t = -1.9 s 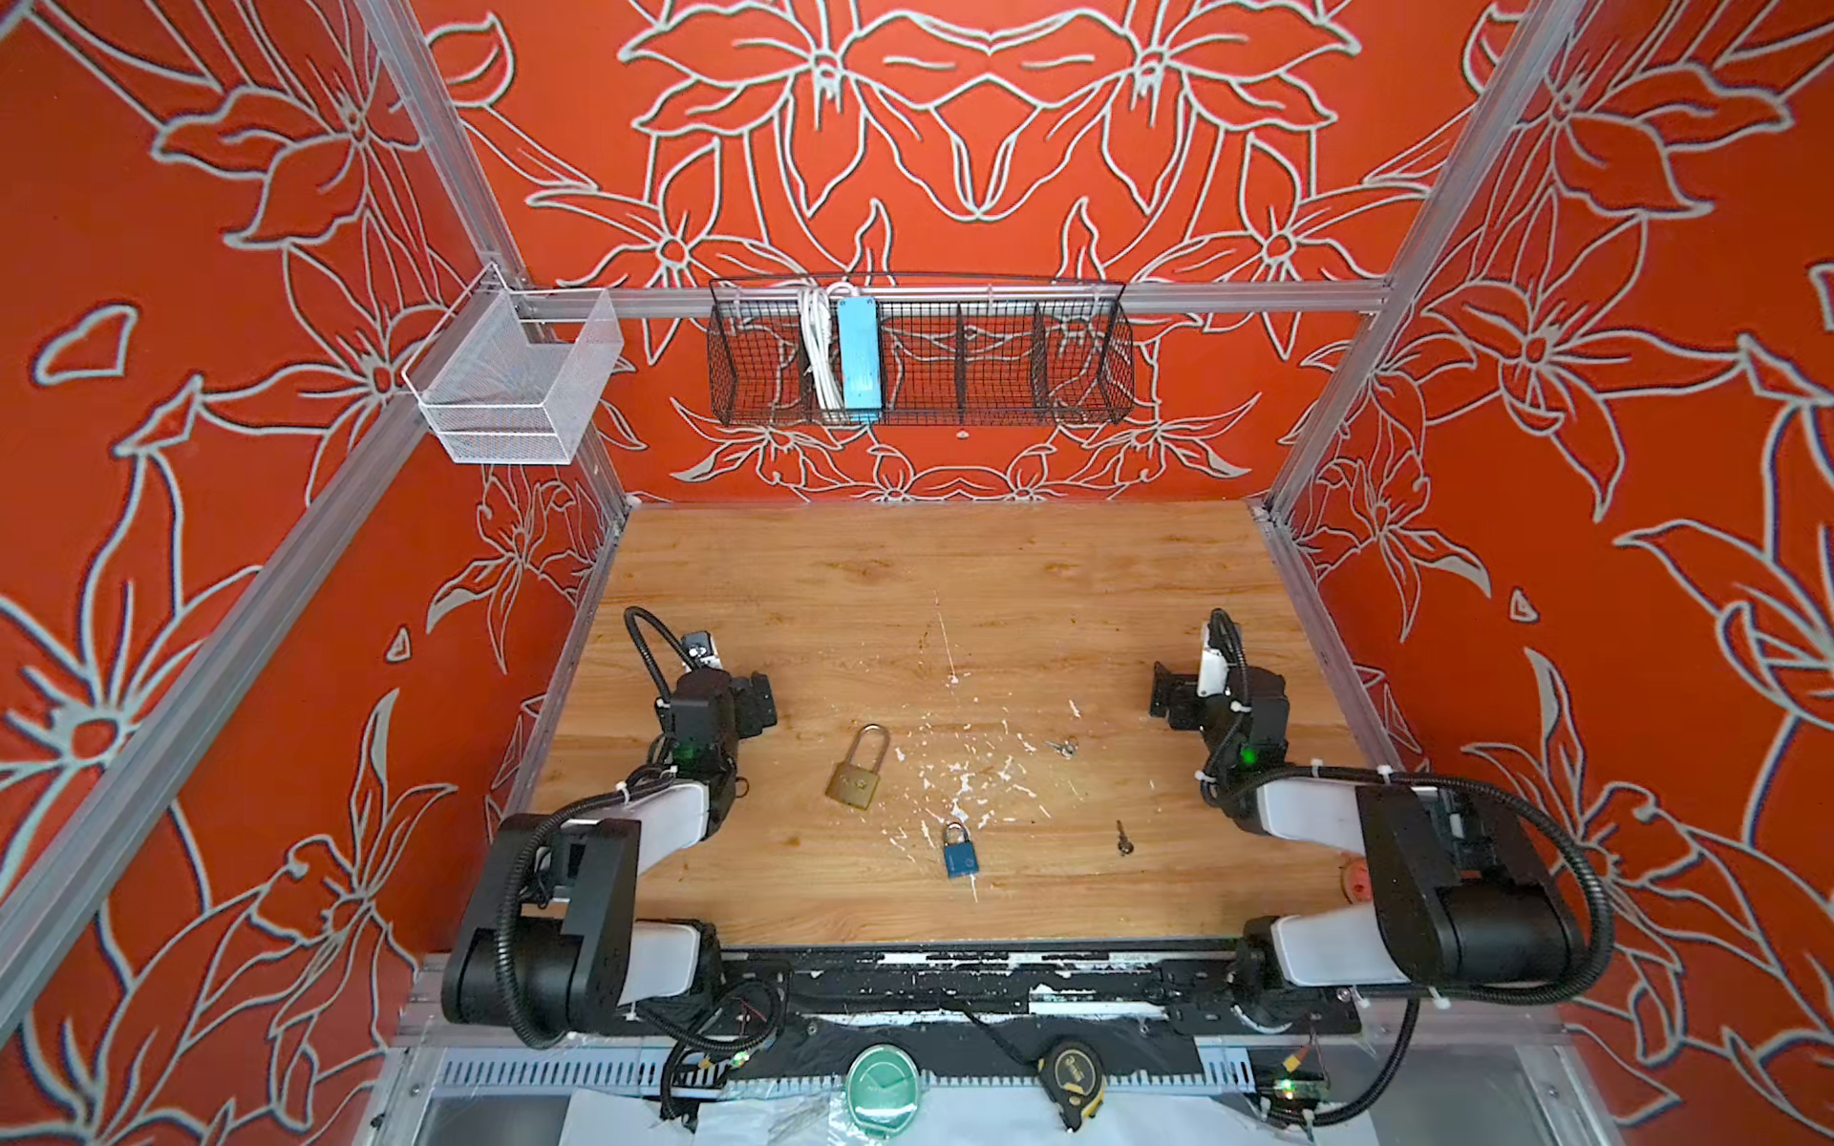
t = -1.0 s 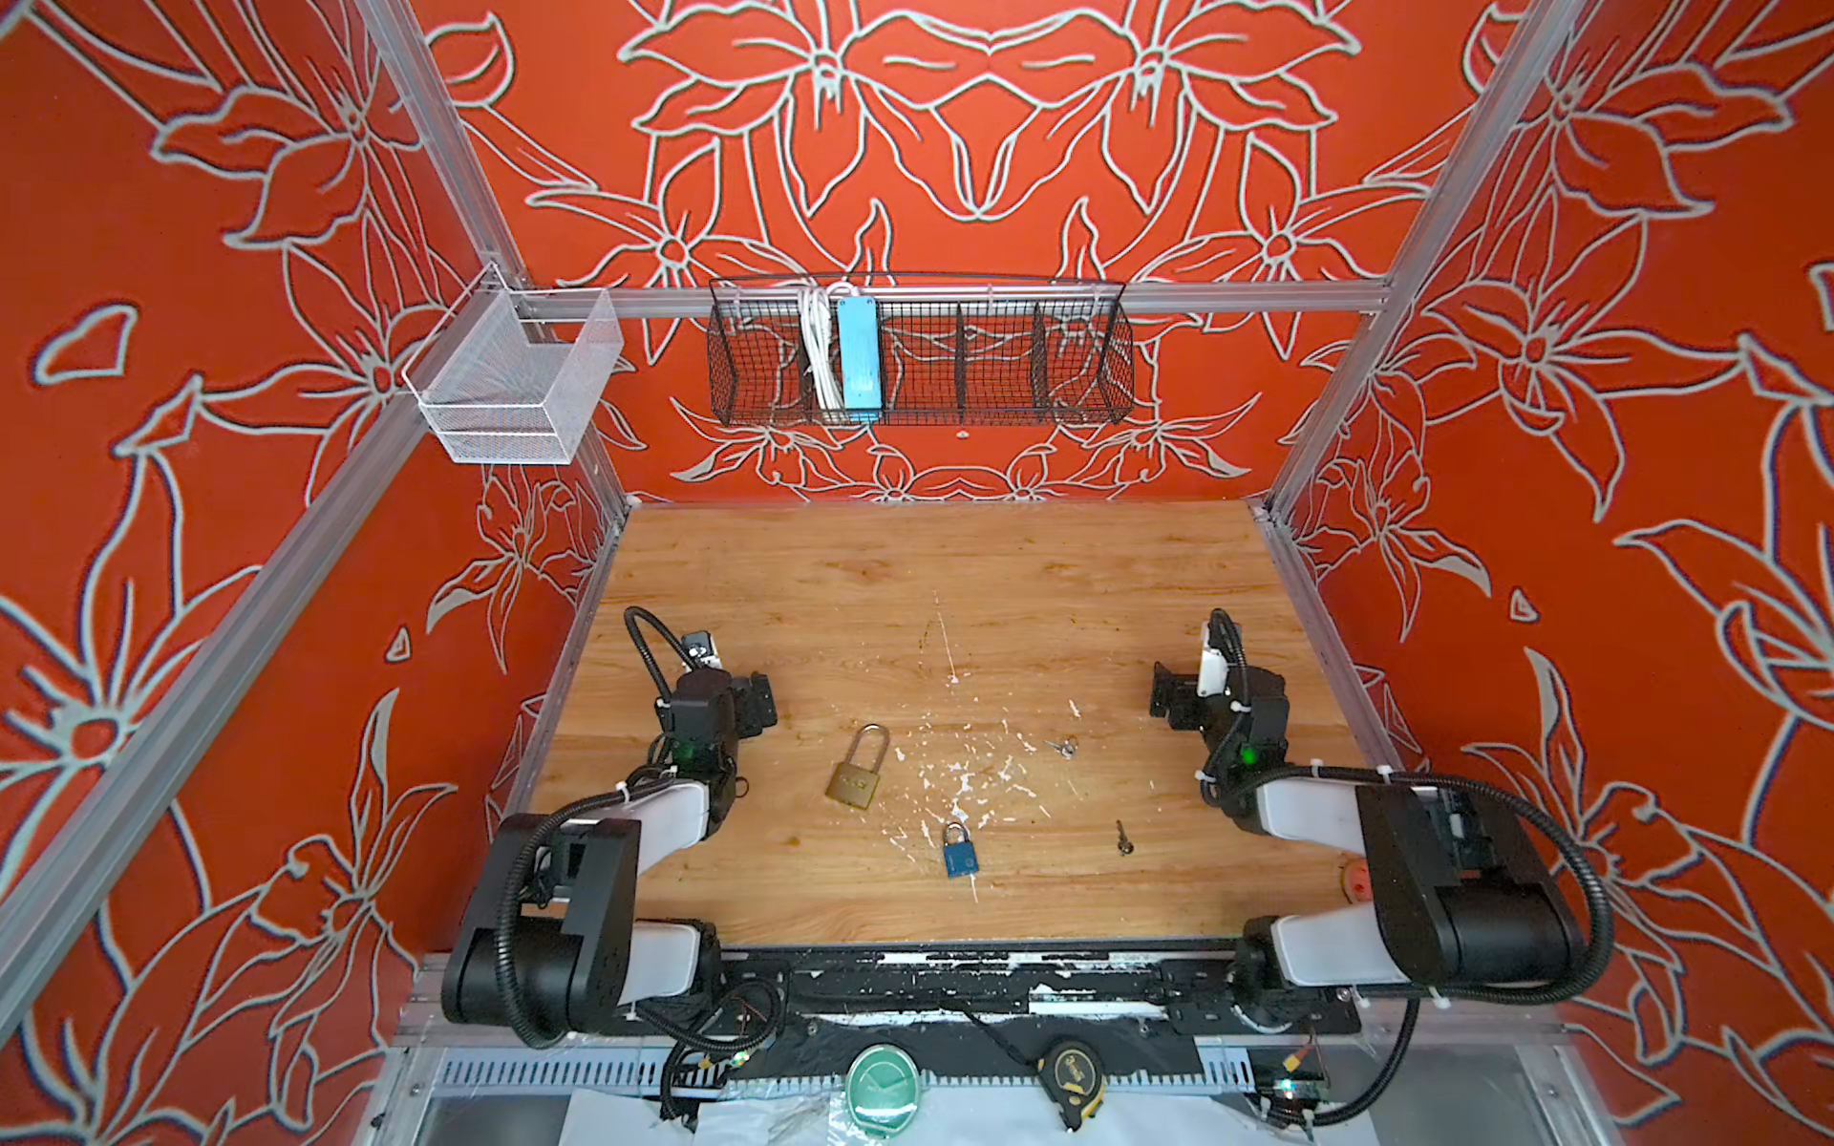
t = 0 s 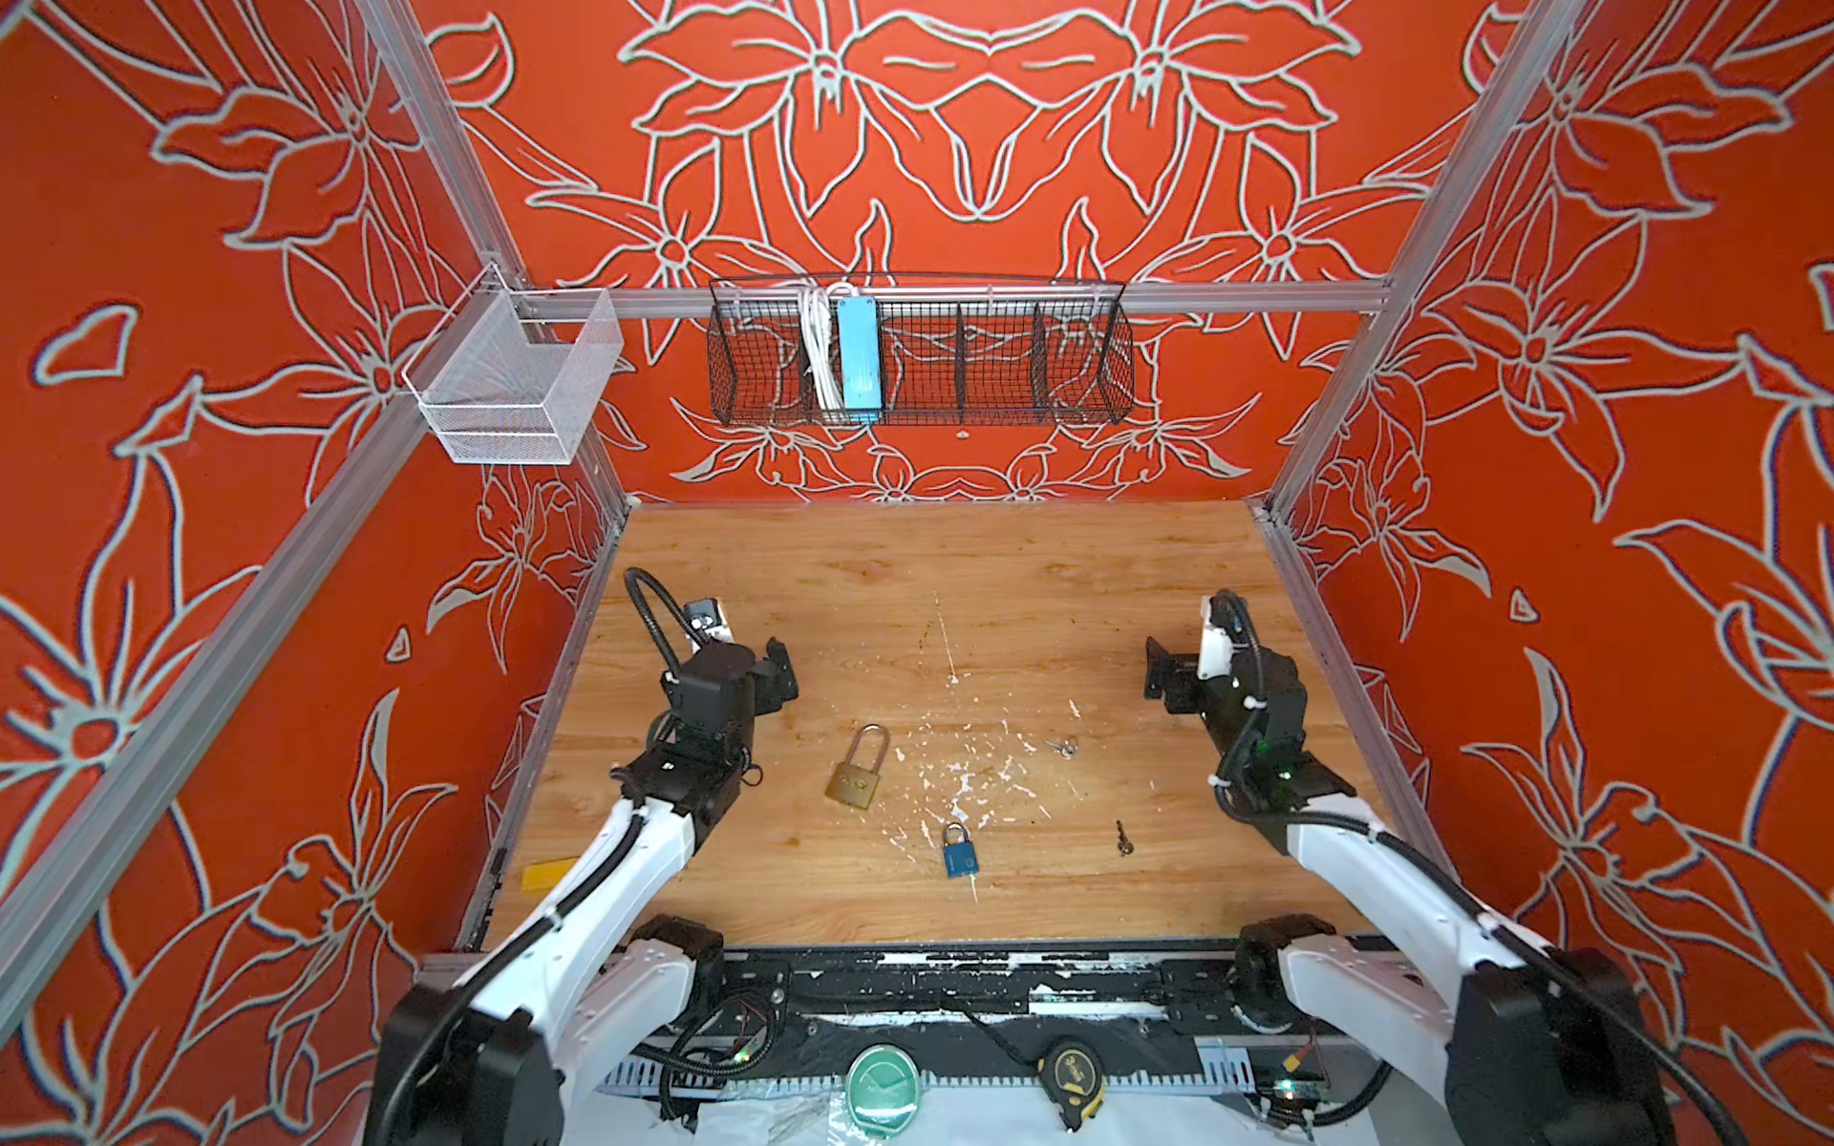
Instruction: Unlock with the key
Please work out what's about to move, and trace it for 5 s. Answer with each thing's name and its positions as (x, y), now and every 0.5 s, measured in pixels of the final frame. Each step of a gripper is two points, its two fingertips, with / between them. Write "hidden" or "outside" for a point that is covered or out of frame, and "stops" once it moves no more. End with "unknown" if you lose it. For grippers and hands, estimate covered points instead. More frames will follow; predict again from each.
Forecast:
robot's left gripper: (700, 660)/(772, 643) (890, 781)/(946, 784) (935, 792)/(988, 794) (913, 791)/(966, 790) (907, 795)/(961, 794) (906, 794)/(960, 793) (906, 798)/(961, 797) (904, 802)/(959, 801) (905, 803)/(961, 802) (907, 804)/(963, 802) (924, 797)/(978, 794)
robot's right gripper: (1151, 641)/(1224, 638) (1100, 757)/(1153, 759) (1066, 748)/(1114, 740) (1025, 740)/(1060, 723) (1035, 749)/(1072, 732) (1043, 760)/(1078, 744) (1055, 764)/(1076, 755) (1048, 753)/(1076, 739) (1045, 759)/(1068, 748) (1050, 768)/(1066, 760) (1059, 769)/(1063, 768)

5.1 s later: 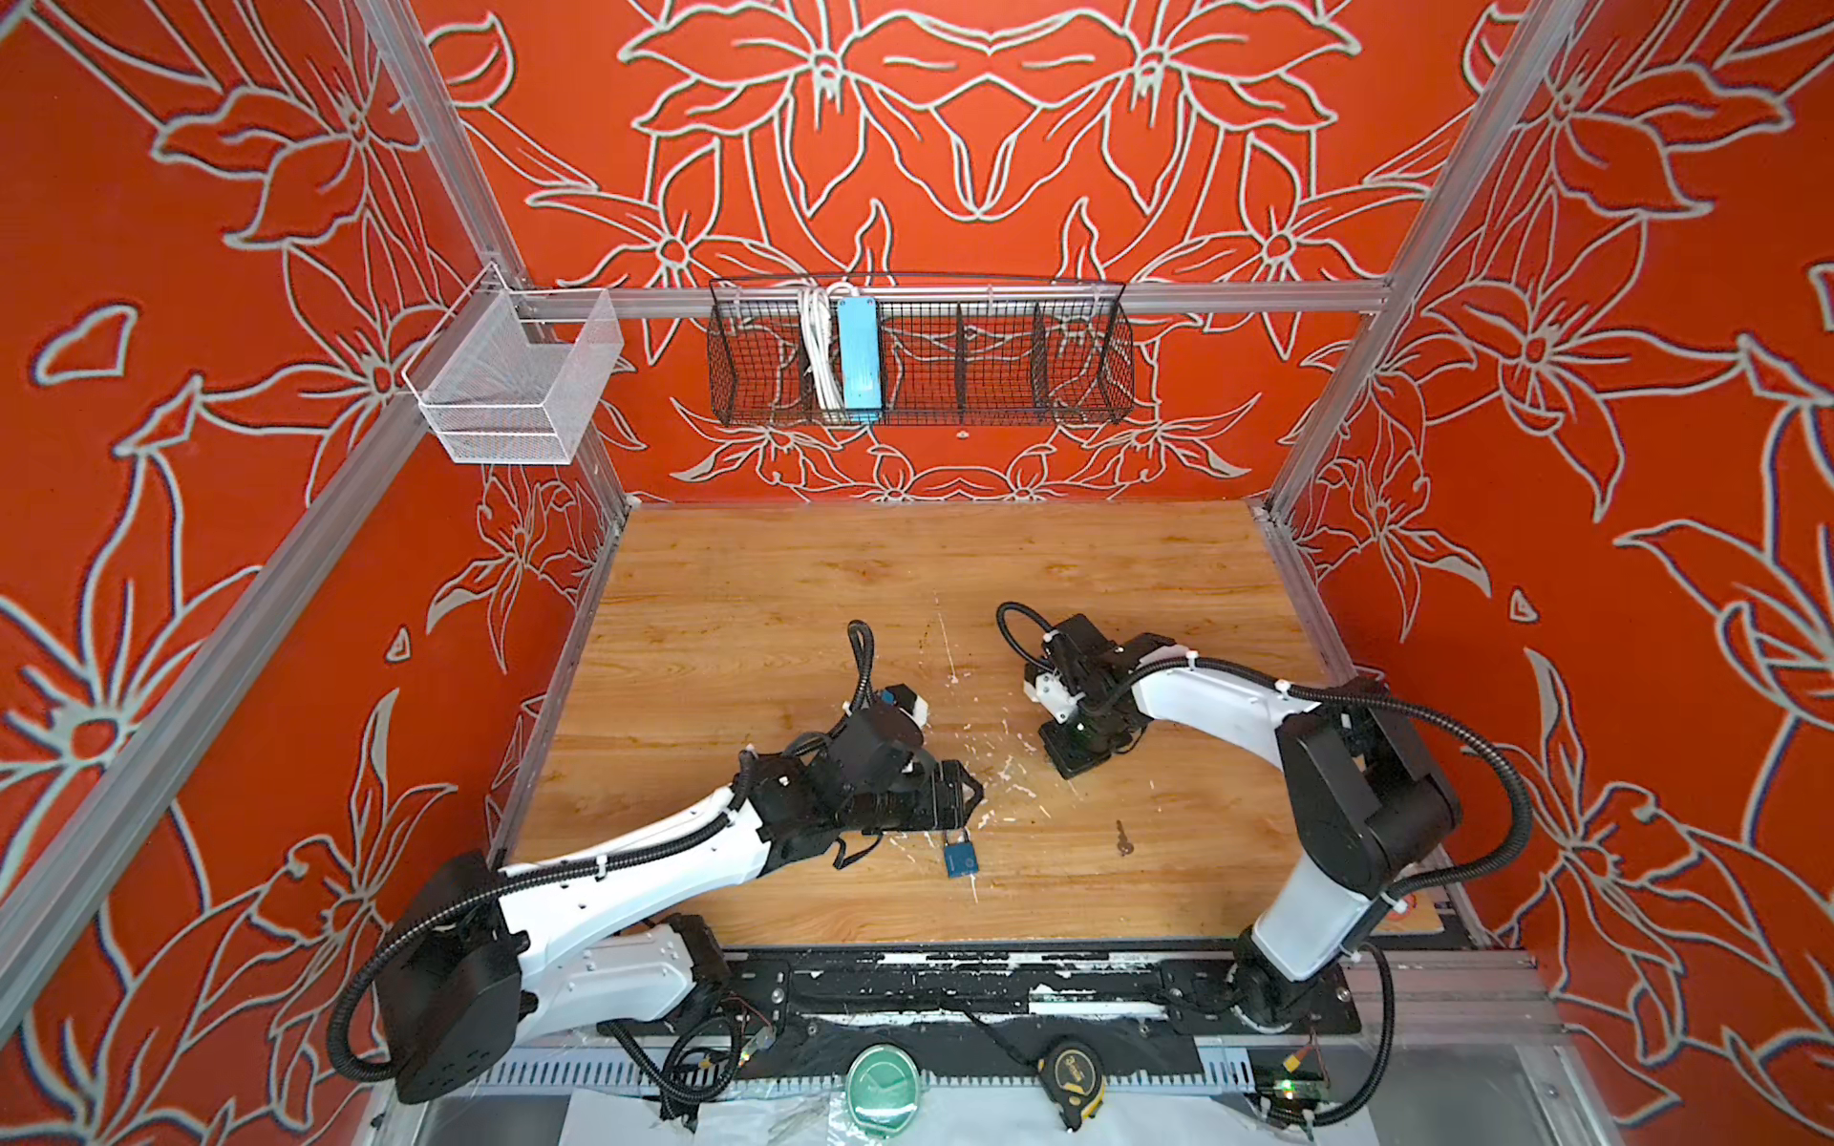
robot's left gripper: (926, 796)/(979, 792) (930, 787)/(985, 783) (935, 750)/(984, 766) (954, 736)/(984, 775) (976, 734)/(994, 765) (988, 720)/(1006, 746) (995, 727)/(1002, 738) (993, 730)/(993, 730) (977, 712)/(978, 713) (931, 710)/(931, 711) (936, 631)/(936, 631)
robot's right gripper: (1060, 768)/(1061, 767) (1062, 751)/(1063, 750) (1051, 737)/(1052, 736) (1020, 729)/(1022, 729) (1004, 730)/(1005, 729) (998, 732)/(999, 731) (998, 731)/(1000, 731) (1000, 729)/(1001, 729) (996, 732)/(1023, 718) (1022, 753)/(1055, 736) (981, 698)/(1005, 672)

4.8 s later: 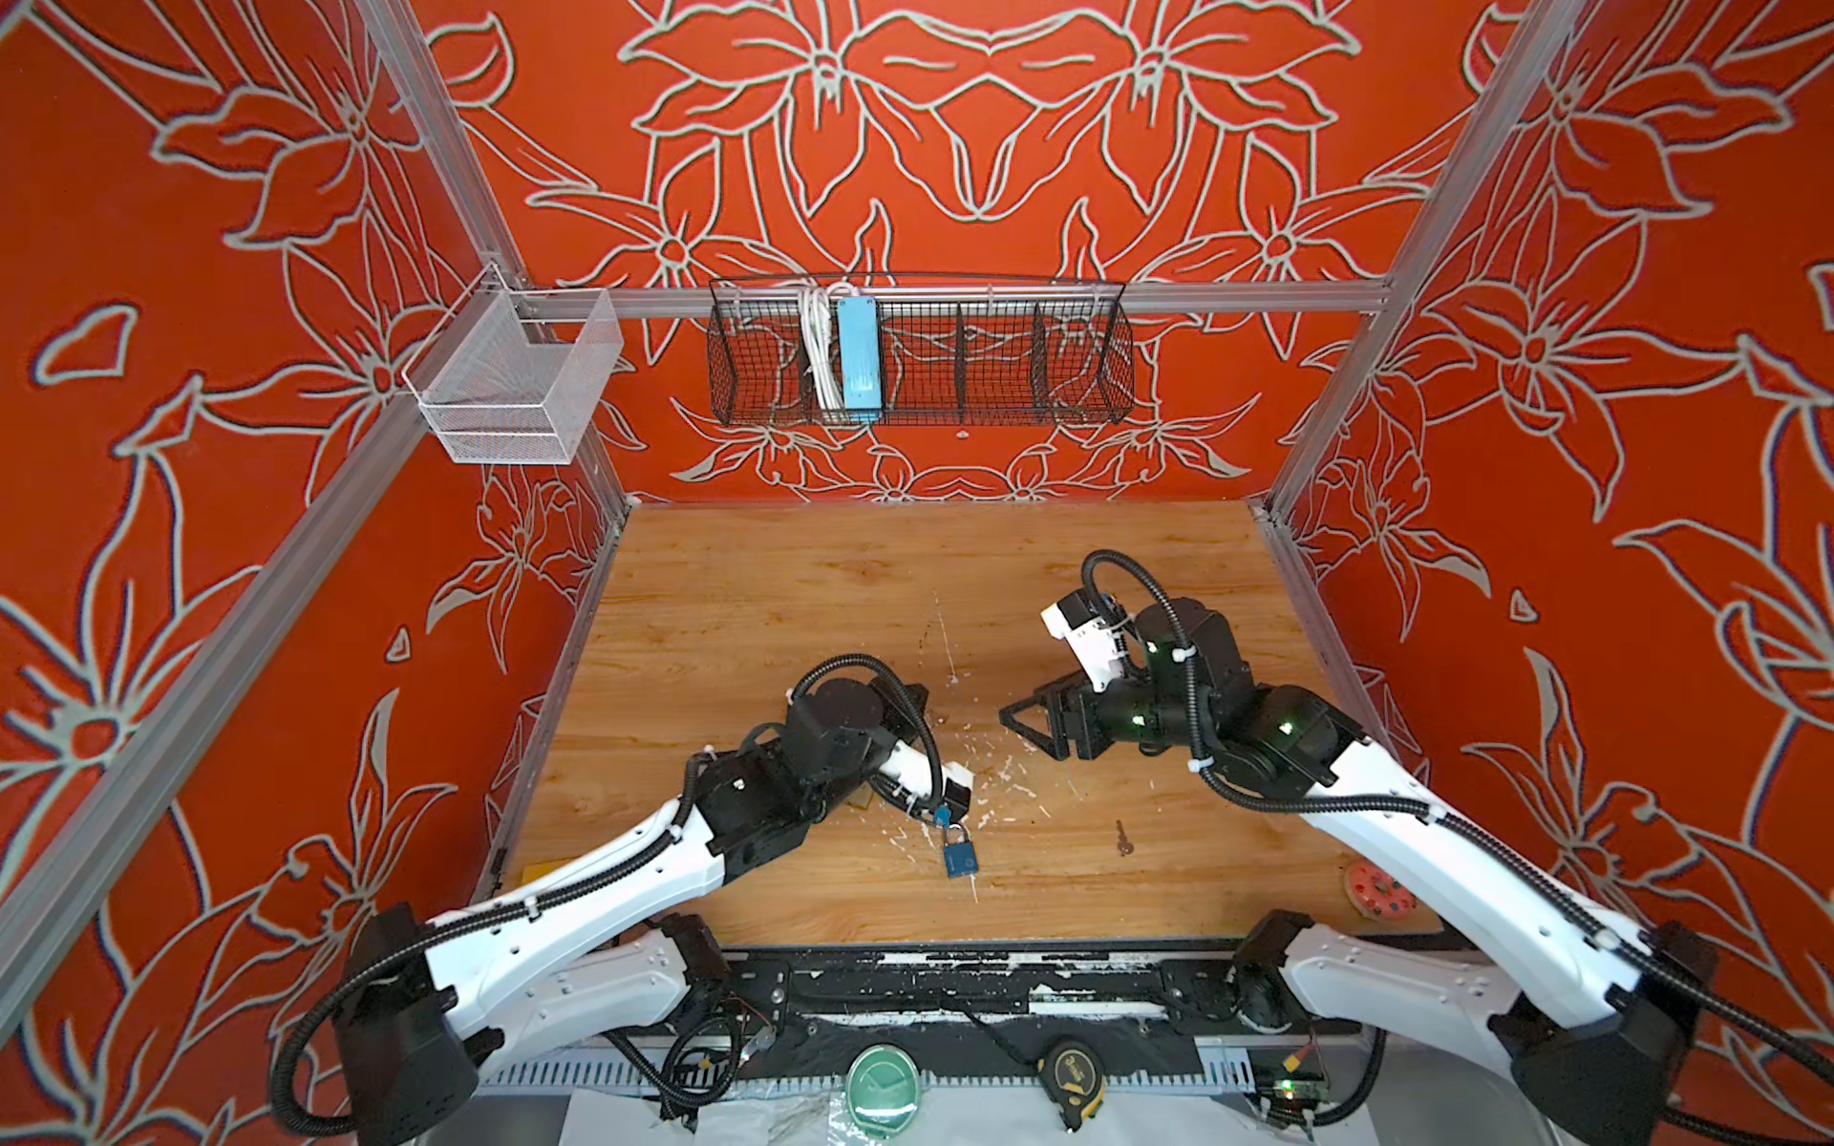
small silver key: hidden (940, 647) (963, 676) (966, 680) (968, 684) (967, 689) (966, 693) (986, 653) (1027, 687) (1049, 703) (1045, 696)
robot's left gripper: (925, 689)/(924, 690) (937, 641)/(937, 642) (959, 662)/(958, 662) (967, 662)/(967, 662) (967, 661)/(966, 662) (965, 659)/(965, 660) (973, 653)/(951, 663) (923, 650)/(909, 703) (848, 681)/(922, 709) (816, 788)/(879, 788) (829, 776)/(888, 781)
robot's right gripper: (1002, 717)/(1034, 698) (985, 675)/(996, 642) (976, 686)/(981, 662) (965, 700)/(966, 683) (970, 709)/(970, 697) (969, 711)/(968, 706) (969, 708)/(969, 707) (992, 666)/(994, 665) (1053, 695)/(1056, 694) stops

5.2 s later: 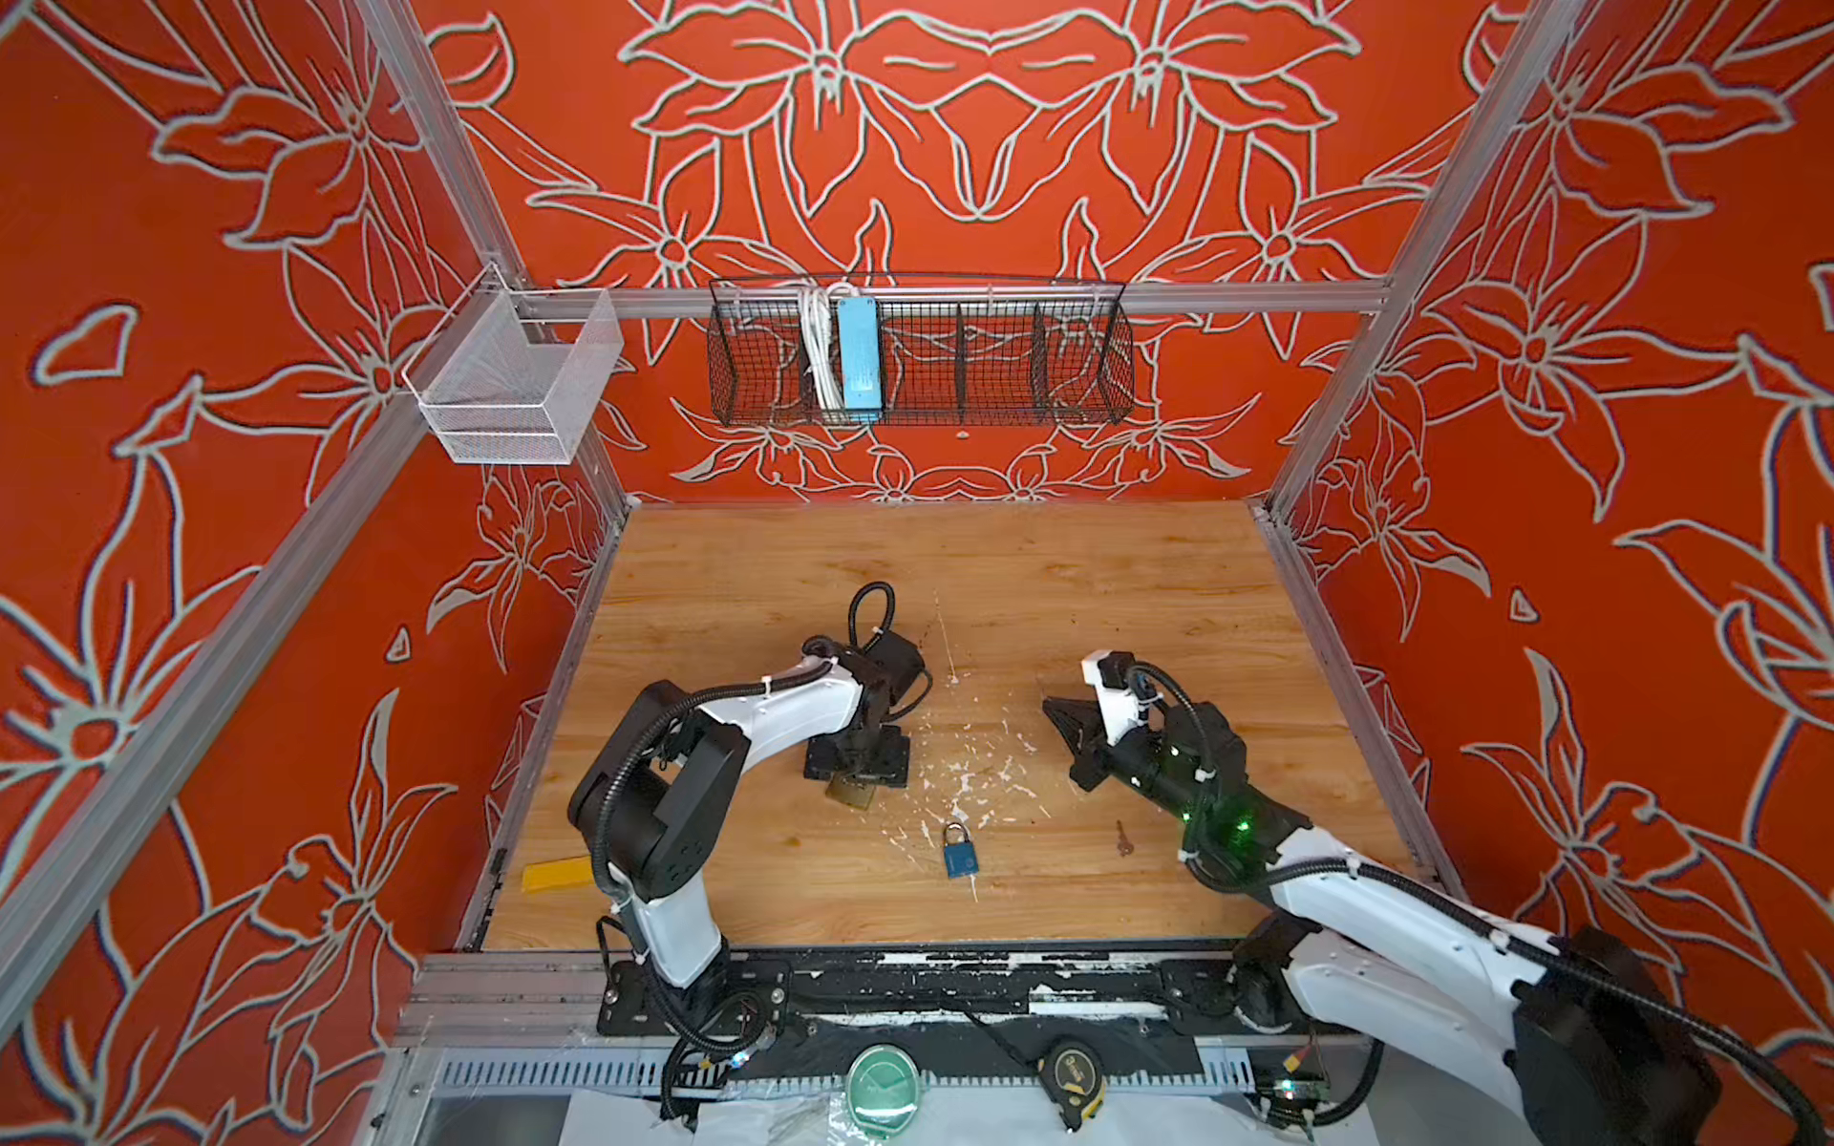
robot's left gripper: (831, 775)/(889, 780) (842, 799)/(893, 793) (841, 803)/(891, 793) (845, 804)/(892, 793) (839, 803)/(886, 781) (839, 801)/(882, 778) (841, 796)/(876, 779) (835, 797)/(874, 780) (835, 798)/(875, 780) (848, 785)/(883, 768) (856, 746)/(889, 725)

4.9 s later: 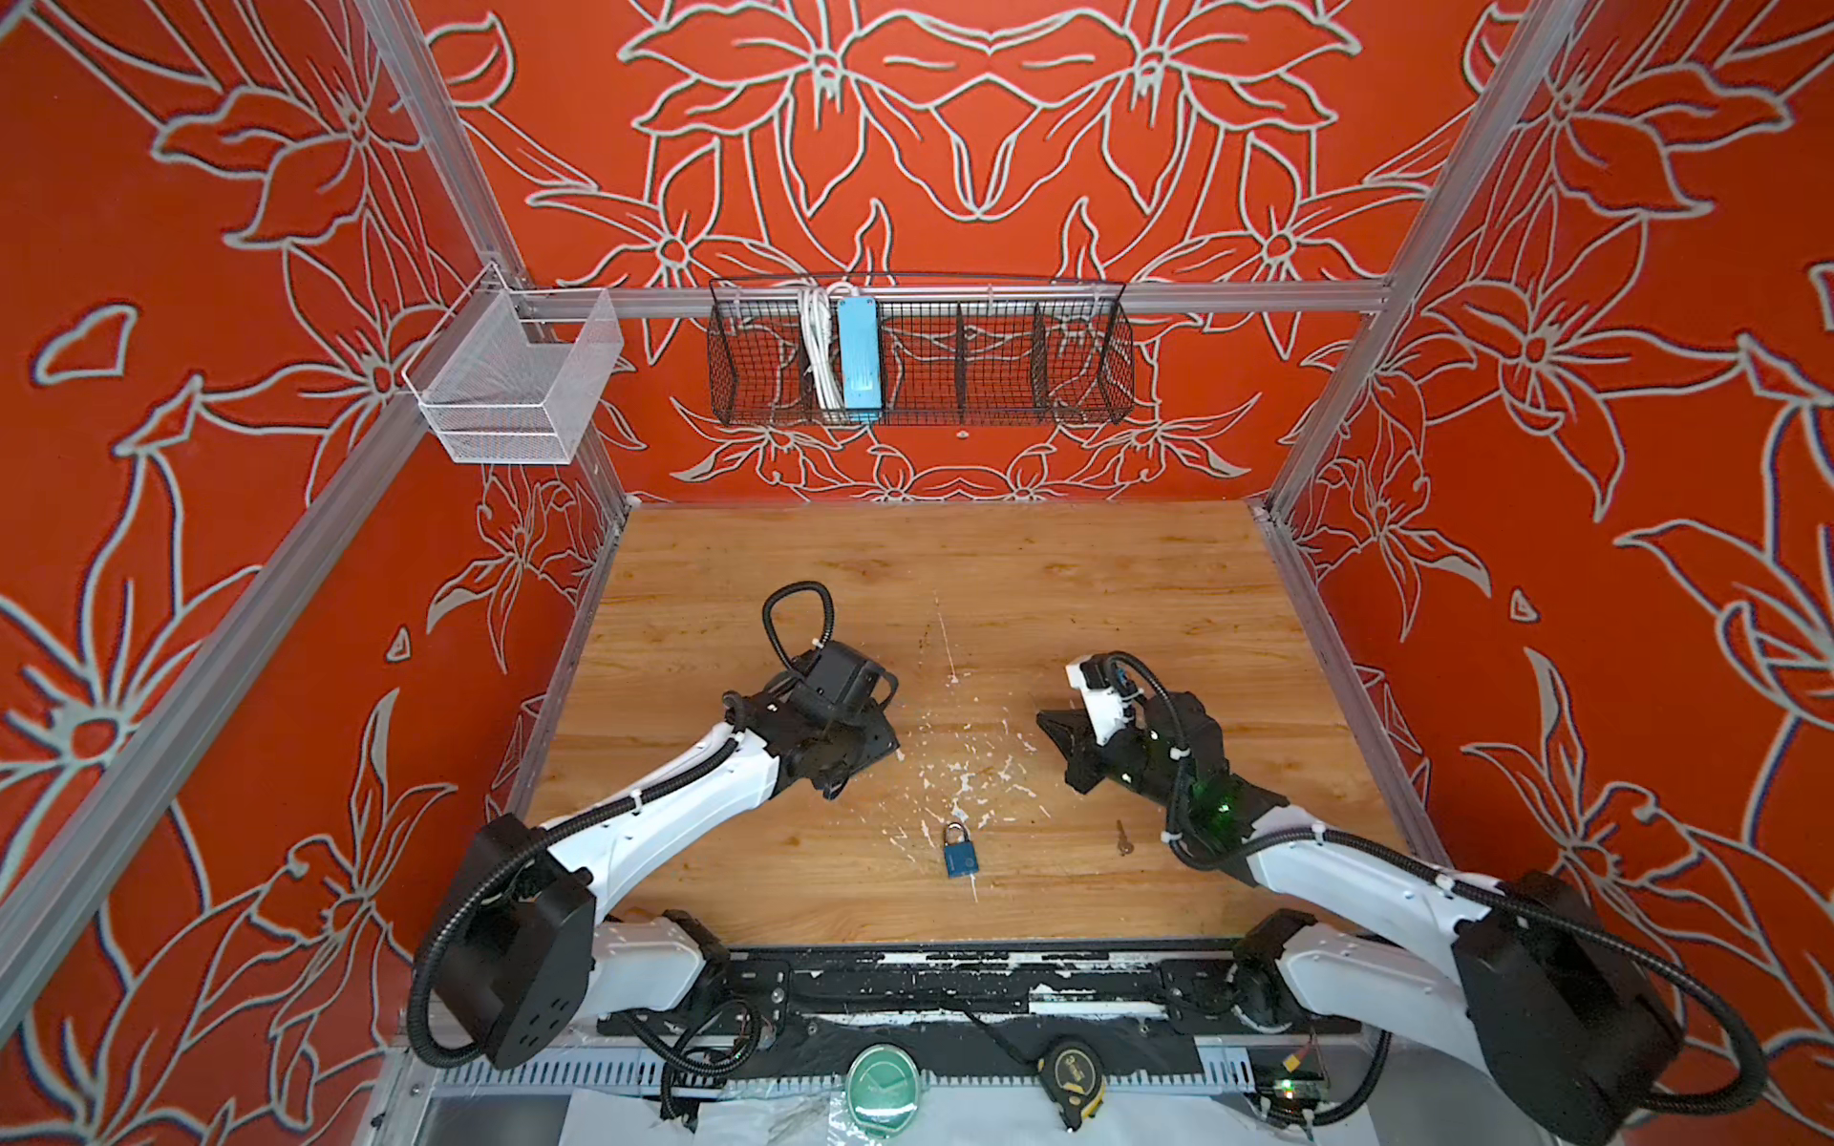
brass padlock: (865, 742) (874, 722) (908, 662) (914, 677) (923, 682) stops
small silver key: (1037, 708) (1029, 733) (1037, 733) (1002, 740) (990, 743) (979, 742) (972, 739) (967, 741) stops
robot's left gripper: (854, 752)/(887, 732) (863, 753)/(893, 732) (910, 697)/(937, 677) (925, 710)/(948, 687) (939, 714)/(964, 694) stops
robot's right gripper: (1039, 719)/(1040, 717) (1033, 743)/(1035, 742) (1041, 746)/(1043, 746) (1004, 756)/(1006, 756) (988, 753)/(989, 753) (984, 758)/(986, 757) (975, 752)/(977, 752) stops

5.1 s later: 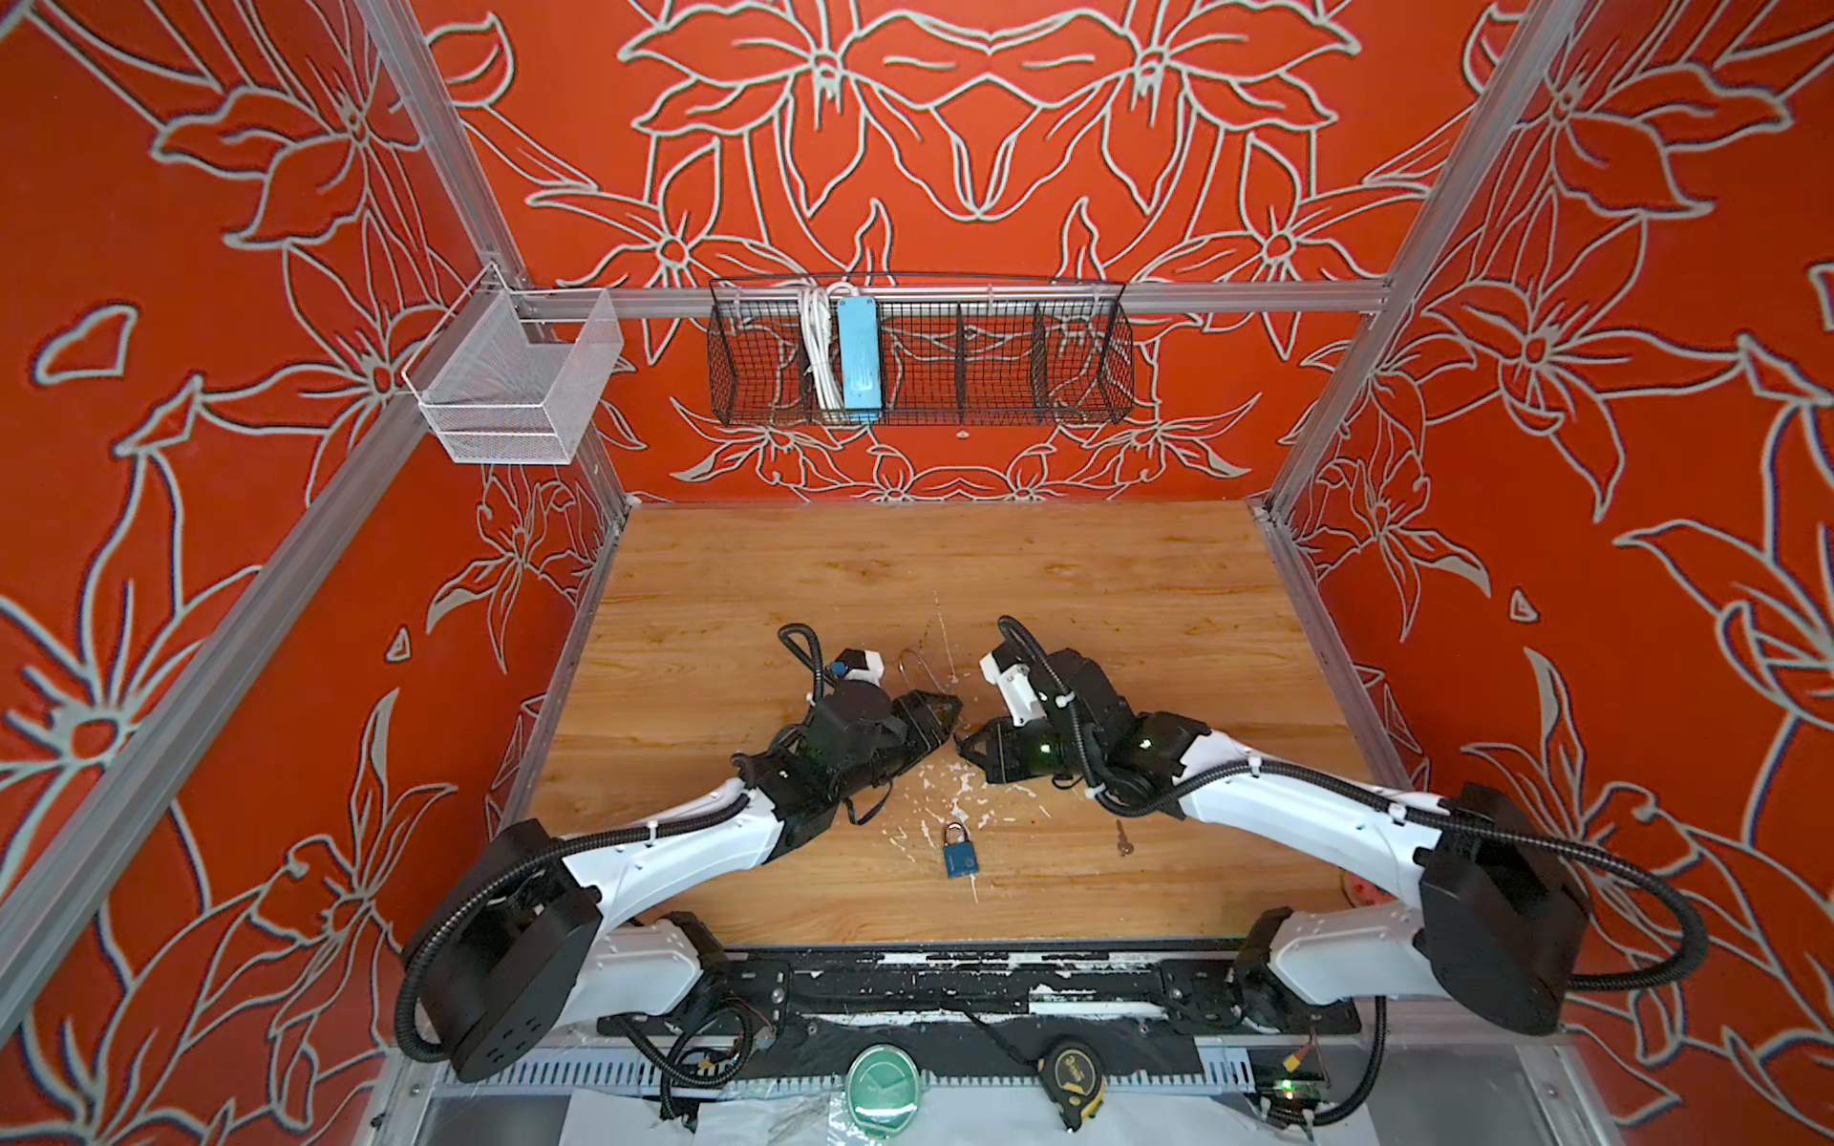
robot's right gripper: (962, 746)/(964, 746) (961, 742)/(963, 742) (964, 743)/(966, 743) (966, 739)/(968, 739) (964, 732)/(968, 731) (960, 730)/(974, 726) (987, 772)/(1012, 760) (953, 758)/(981, 742) (940, 746)/(959, 736) (941, 737)/(950, 734) (957, 734)/(965, 732)

